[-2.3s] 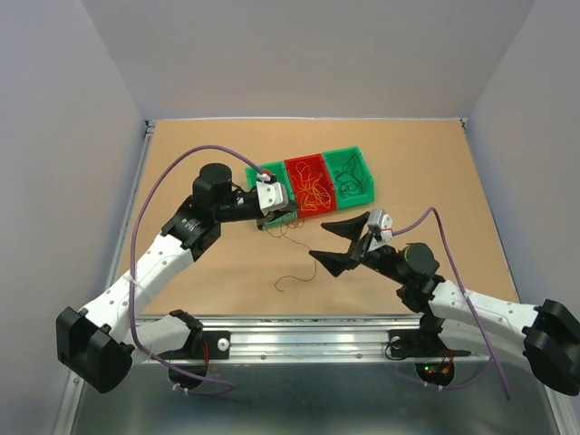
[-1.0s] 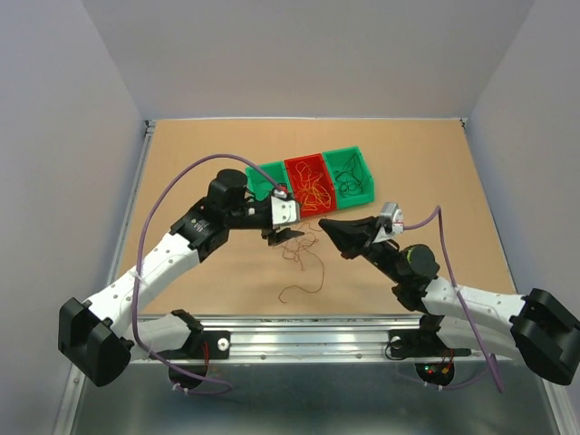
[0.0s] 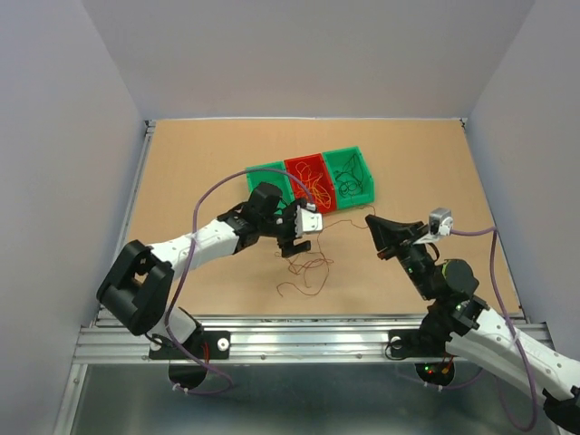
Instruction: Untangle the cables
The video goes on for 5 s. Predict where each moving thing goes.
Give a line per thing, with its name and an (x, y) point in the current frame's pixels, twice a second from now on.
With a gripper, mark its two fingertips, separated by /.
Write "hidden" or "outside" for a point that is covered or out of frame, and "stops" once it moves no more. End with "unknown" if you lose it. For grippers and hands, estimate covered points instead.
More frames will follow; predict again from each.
thin brown cable: (304, 272) (310, 272) (301, 258) (280, 222) (256, 179) (231, 168) (205, 181) (227, 182) (227, 190) stops
thin brown cable: (328, 240) (343, 241) (344, 229) (352, 211) (367, 204) (379, 214) (374, 225) (344, 238) (342, 265) stops
robot's left gripper: (308, 222)/(310, 249) (312, 238)/(312, 261) (310, 249)/(310, 249) (283, 186)/(283, 186) (232, 156)/(232, 156) (184, 148)/(184, 148) (171, 145)/(171, 145) (203, 150)/(203, 150) stops
robot's right gripper: (364, 216)/(364, 216) (377, 220)/(377, 220) (378, 220)/(378, 220) (380, 219)/(380, 219) (426, 218)/(426, 218) (445, 226)/(445, 226) (445, 230)/(445, 230) (356, 233)/(379, 225) (296, 253)/(314, 232) (270, 250)/(282, 228) (255, 252)/(262, 233)

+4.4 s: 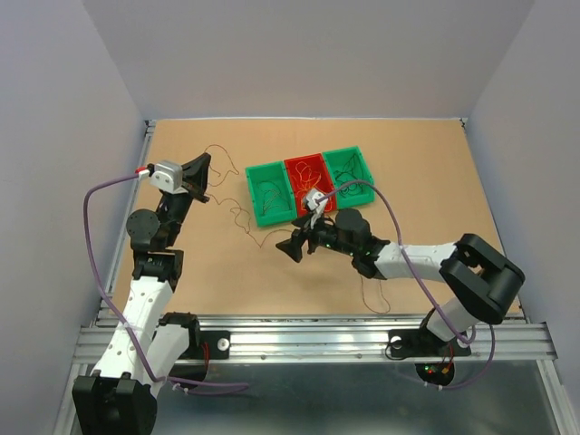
thin brown cable: (227, 190) (227, 190) (223, 190) (243, 193) (270, 248) (274, 256) (274, 256) (274, 256) (273, 251) (272, 239) (261, 207)
thin brown cable: (340, 265) (338, 265) (337, 265) (340, 260) (352, 267) (364, 272) (376, 276) stops
robot's left gripper: (208, 153)/(208, 153) (207, 153)/(207, 153) (200, 153)/(200, 153) (231, 164)/(234, 165) (281, 195)/(285, 204) (277, 195)/(288, 222) (274, 223)/(283, 251) (267, 234)/(277, 260) (273, 248)/(273, 249) (275, 231)/(275, 231) (265, 177)/(265, 177)
robot's right gripper: (275, 246)/(289, 224) (258, 255)/(266, 232) (252, 242)/(254, 235) (270, 228)/(270, 228) (283, 224)/(283, 224) (322, 204)/(322, 204) (356, 200)/(356, 200) (358, 202)/(358, 202) (361, 199)/(361, 199) stops

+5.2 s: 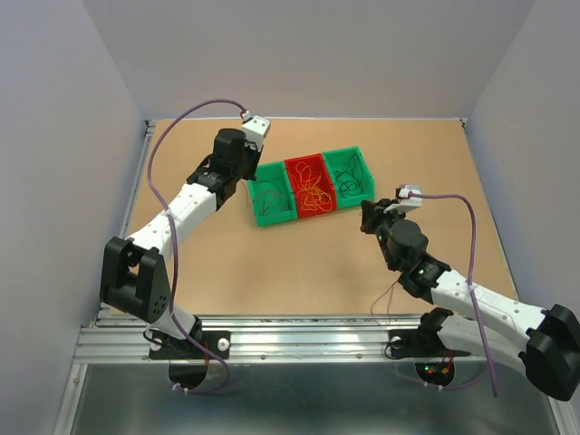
thin brown cable: (256, 190) (266, 188) (274, 196) stops
thin brown cable: (381, 276) (381, 276) (381, 276) (381, 276) (381, 276) (380, 276) (380, 278) (397, 285) (401, 288) stops
robot's left gripper: (254, 162)/(254, 162) (254, 153)/(254, 153) (260, 175)/(260, 175) (275, 180)/(275, 180) (281, 199)/(281, 199) (267, 188)/(283, 190) (264, 177)/(283, 184) (266, 170)/(290, 189) (287, 184)/(304, 209) (301, 197)/(313, 226) (302, 198)/(314, 227)
robot's right gripper: (365, 199)/(365, 199) (365, 199)/(365, 199) (365, 199)/(365, 199) (363, 201)/(363, 201) (363, 201)/(363, 201) (362, 201)/(362, 201) (326, 224)/(326, 224) (350, 233)/(351, 233) (360, 245)/(390, 249) (387, 222)/(416, 238) (409, 228)/(433, 250)

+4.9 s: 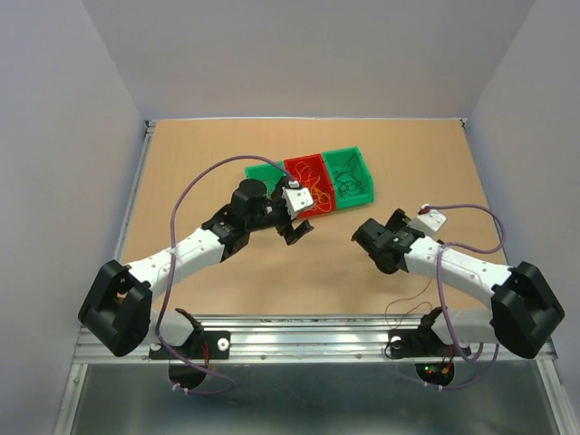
thin brown cable: (404, 286) (406, 283) (405, 283) (403, 283) (402, 283) (380, 284) (363, 282) (350, 277) (339, 265) (325, 251) (317, 231)
robot's left gripper: (301, 198)/(313, 227) (301, 198)/(314, 227) (301, 199)/(313, 227) (301, 201)/(313, 229) (301, 201)/(313, 229) (300, 201)/(312, 229) (299, 200)/(312, 228) (299, 197)/(311, 226) (306, 209)/(315, 237) (309, 207)/(318, 233) (298, 204)/(298, 204)
robot's right gripper: (403, 229)/(428, 250) (408, 220)/(429, 243) (399, 223)/(421, 244) (397, 224)/(416, 247) (393, 224)/(412, 247) (350, 228)/(371, 235) (346, 233)/(346, 233) (332, 234)/(332, 234) (314, 214)/(314, 214) (294, 207)/(294, 207) (290, 204)/(290, 204)

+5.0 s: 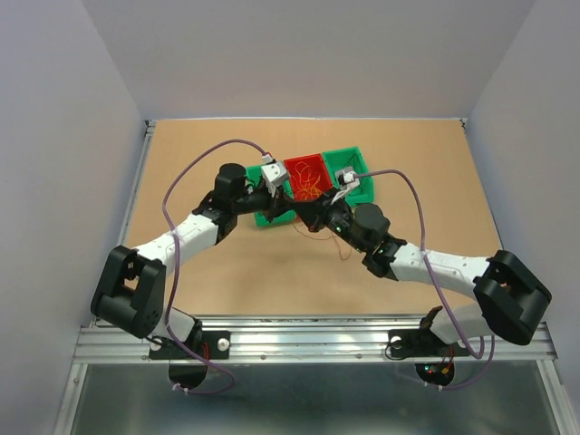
thin brown cable: (317, 231) (318, 234) (317, 234) (318, 235) (316, 236) (316, 234) (312, 231) (307, 231) (295, 225) (286, 219) (285, 222)
robot's left gripper: (298, 204)/(298, 204) (297, 200)/(297, 200) (297, 204)/(301, 217) (285, 189)/(297, 220) (291, 197)/(299, 228) (299, 206)/(306, 237) (295, 199)/(306, 228) (301, 205)/(304, 213) (298, 201)/(298, 201) (290, 193)/(290, 193) (288, 198)/(288, 198)
robot's right gripper: (290, 204)/(290, 204) (291, 202)/(291, 202) (295, 204)/(295, 204) (304, 199)/(304, 199) (302, 216)/(302, 216) (295, 214)/(295, 214) (301, 196)/(301, 196) (298, 195)/(298, 195) (300, 210)/(311, 202) (303, 225)/(324, 210) (300, 222)/(323, 210)

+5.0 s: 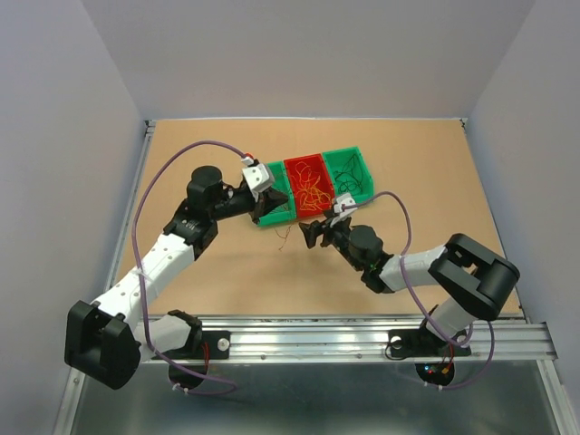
thin brown cable: (285, 222) (287, 223) (285, 218) (282, 202) (276, 198) (275, 194) (275, 193) stops
robot's left gripper: (288, 198)/(288, 198) (290, 202)/(290, 202) (283, 192)/(283, 192) (277, 180)/(277, 180) (269, 185)/(269, 185) (268, 183)/(268, 183) (267, 185)/(267, 185) (265, 181)/(265, 181) (257, 170)/(257, 170) stops
robot's right gripper: (300, 221)/(322, 209) (298, 213)/(310, 205) (298, 206)/(298, 206) (296, 206)/(296, 206) (273, 184)/(273, 184) (272, 181)/(272, 181) (277, 178)/(277, 178) (272, 172)/(272, 172) (265, 168)/(265, 168) (268, 173)/(274, 172) (277, 167)/(288, 166)

